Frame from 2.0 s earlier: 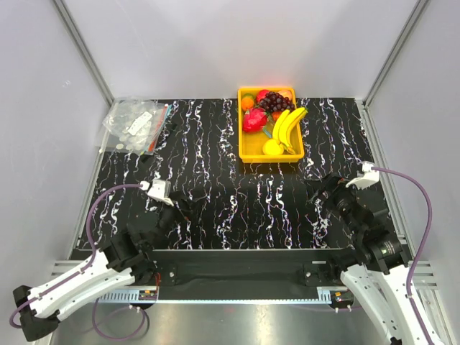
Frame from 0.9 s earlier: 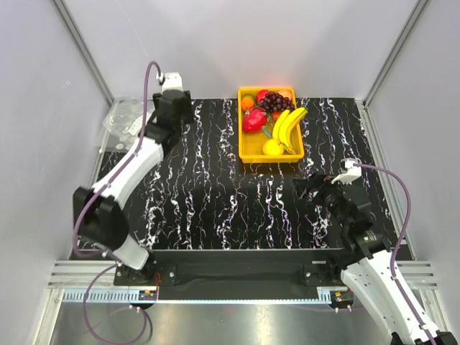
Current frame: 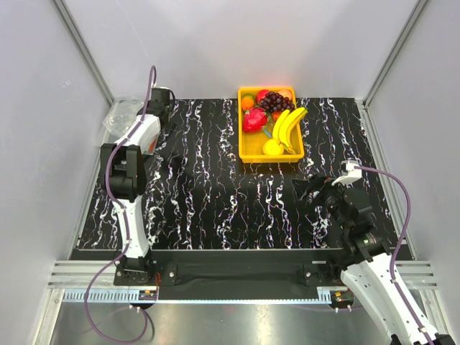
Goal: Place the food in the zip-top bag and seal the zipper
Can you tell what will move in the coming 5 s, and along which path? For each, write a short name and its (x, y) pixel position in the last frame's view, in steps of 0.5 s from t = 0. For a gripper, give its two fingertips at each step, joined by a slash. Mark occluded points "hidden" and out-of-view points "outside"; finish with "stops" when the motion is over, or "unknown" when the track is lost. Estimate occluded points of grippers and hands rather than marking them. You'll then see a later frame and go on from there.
clear zip-top bag with blue zipper: (136, 125) (136, 125) (132, 124) (143, 127) (199, 147) (216, 176) (219, 186) (219, 187) (219, 188) (219, 188) (217, 192)
robot's left gripper: (149, 127)/(161, 128) (149, 134)/(163, 135) (150, 137)/(151, 137) (151, 127)/(151, 127) (213, 160)/(214, 160) (228, 199)/(229, 200) (238, 204)/(239, 205) (241, 207)/(242, 207) stops
robot's right gripper: (294, 180)/(314, 181) (293, 180)/(313, 182) (291, 182)/(311, 183) (289, 182)/(309, 183) (281, 186)/(299, 188) (270, 178)/(282, 183) (263, 179)/(270, 183) (262, 178)/(268, 182) (261, 173)/(268, 177) (260, 177)/(266, 180) (255, 179)/(260, 182)

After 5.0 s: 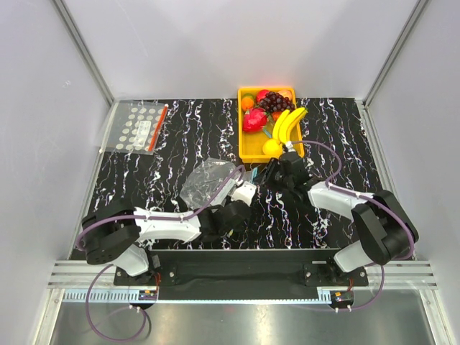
robot's left gripper: (241, 210)/(242, 211) (235, 205)/(247, 211) (237, 195)/(250, 202) (241, 196)/(248, 199) (246, 202)/(246, 202) (223, 186)/(223, 186) (227, 186)/(227, 186) (210, 174)/(210, 174) (204, 181)/(204, 181) (211, 178)/(211, 178) (219, 180)/(219, 180)
robot's right gripper: (254, 180)/(259, 182) (254, 184)/(254, 184) (254, 182)/(254, 182) (254, 182)/(254, 182) (255, 183)/(255, 183) (256, 191)/(259, 192) (241, 192)/(250, 194) (245, 193)/(247, 193) (239, 186)/(253, 186) (255, 162)/(269, 163) (262, 147)/(282, 145)

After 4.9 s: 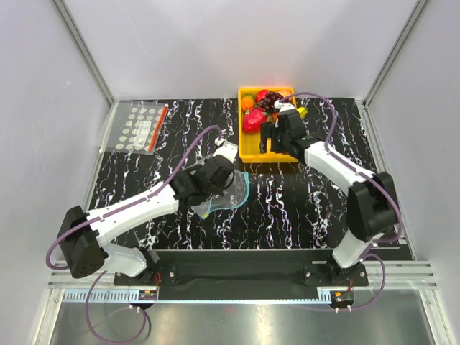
clear zip-top bag with blue zipper: (218, 188) (221, 188) (221, 187) (221, 184) (226, 184) stops
yellow lemon: (272, 148) (272, 148) hidden (263, 150) (246, 177) (236, 181) (226, 184) (223, 184) stops
robot's left gripper: (218, 179)/(218, 179) (222, 180)/(222, 180) (221, 180)/(221, 180) (224, 177)/(224, 177) (230, 172)/(230, 172) (237, 169)/(237, 169) (230, 173)/(230, 173) (218, 179)/(218, 179) stops
robot's right gripper: (262, 147)/(282, 145) (263, 153)/(282, 149) (265, 151)/(281, 148) (258, 158)/(273, 155) (242, 184)/(254, 180) (230, 179)/(245, 176) (241, 173)/(255, 169) (248, 158)/(268, 156) (271, 140)/(290, 140) (274, 145)/(292, 143) (282, 147)/(290, 145)

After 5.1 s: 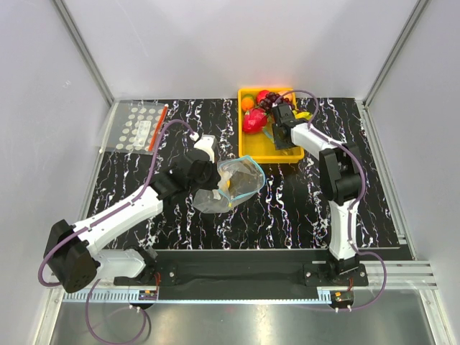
clear zip-top bag with blue zipper: (229, 185) (228, 184) (227, 183) (225, 180) (223, 179) (222, 179) (224, 179) (225, 175) (231, 170) (237, 165) (239, 169)
yellow lemon: (221, 184) (221, 183) (220, 182) (217, 181) (215, 180) (214, 179) (215, 179) (214, 178) (219, 175) (225, 175) (228, 177)
bunch of yellow bananas: (290, 129) (281, 136) (277, 142) (275, 144) (276, 143) (275, 140) (269, 125) (258, 132) (246, 150) (247, 163) (244, 171)
robot's left gripper: (219, 177)/(219, 177) (219, 177)/(219, 177) (217, 175)/(217, 175) (213, 172)/(213, 172) (210, 173)/(210, 173) (210, 173)/(210, 173) (213, 173)/(213, 173) (217, 168)/(217, 168) (224, 160)/(224, 160) (228, 154)/(228, 154) (229, 163)/(229, 163)
robot's right gripper: (282, 148)/(290, 146) (277, 129)/(281, 128) (264, 139)/(280, 140) (250, 144)/(269, 150) (254, 146)/(267, 150) (259, 149)/(260, 150) (263, 129)/(265, 130) (249, 151)/(250, 151) (248, 168)/(247, 167) (251, 180)/(250, 179) (246, 186)/(245, 185)

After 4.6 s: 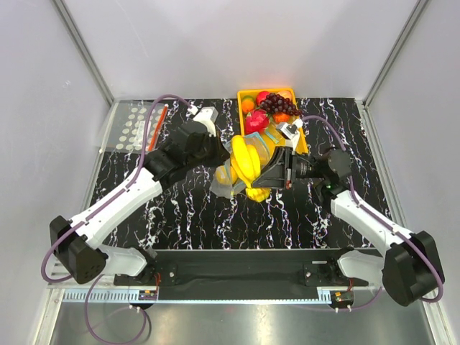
clear zip-top bag with blue zipper: (238, 165) (239, 170) (238, 172) (236, 171) (237, 175) (233, 176) (217, 171) (203, 172) (211, 176) stops
yellow lemon: (226, 175) (228, 177) (229, 179) (225, 180) (223, 179) (218, 178) (203, 177) (185, 181) (190, 183) stops
bunch of yellow bananas: (247, 167) (243, 172) (240, 173) (238, 171) (240, 176) (236, 176) (218, 173) (201, 174) (211, 178) stops
robot's left gripper: (229, 155)/(229, 155) (228, 166)/(228, 166) (229, 167)/(229, 167) (228, 167)/(228, 167) (227, 164)/(227, 164) (225, 162)/(225, 162) (201, 152)/(201, 152) (197, 149)/(197, 149) (205, 154)/(205, 154) (212, 155)/(212, 155) (213, 155)/(213, 155)
robot's right gripper: (251, 183)/(250, 183) (244, 184)/(243, 184) (241, 180)/(241, 181) (241, 166)/(240, 170) (250, 158)/(258, 159) (259, 169)/(272, 169) (266, 153)/(282, 154) (270, 126)/(292, 131) (270, 108)/(290, 104) (272, 103)/(291, 96) (277, 109)/(283, 107)

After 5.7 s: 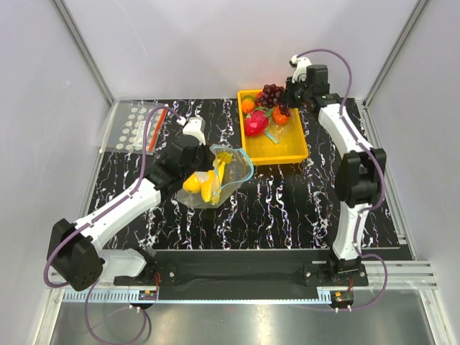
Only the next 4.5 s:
bunch of yellow bananas: (213, 179) (213, 178) (213, 178) (212, 181) (211, 184) (213, 186) (218, 185) stops
bunch of purple grapes: (274, 97) (261, 121) (250, 156) (234, 162) (230, 171) (228, 179) (228, 183) stops
robot's left gripper: (214, 156)/(214, 156) (214, 151)/(214, 151) (214, 153)/(214, 153) (216, 156)/(216, 156) (218, 159)/(218, 159) (220, 161)/(220, 161) (218, 160)/(218, 160) (218, 160)/(218, 160) (218, 162)/(218, 162) (217, 165)/(217, 165)
robot's right gripper: (282, 100)/(282, 100) (272, 115)/(272, 115) (261, 156)/(261, 156) (243, 160)/(243, 159) (223, 170)/(224, 170) (212, 182)/(218, 178) (219, 171)/(231, 164) (243, 148)/(255, 145) (263, 116)/(282, 119) (274, 103)/(293, 113)

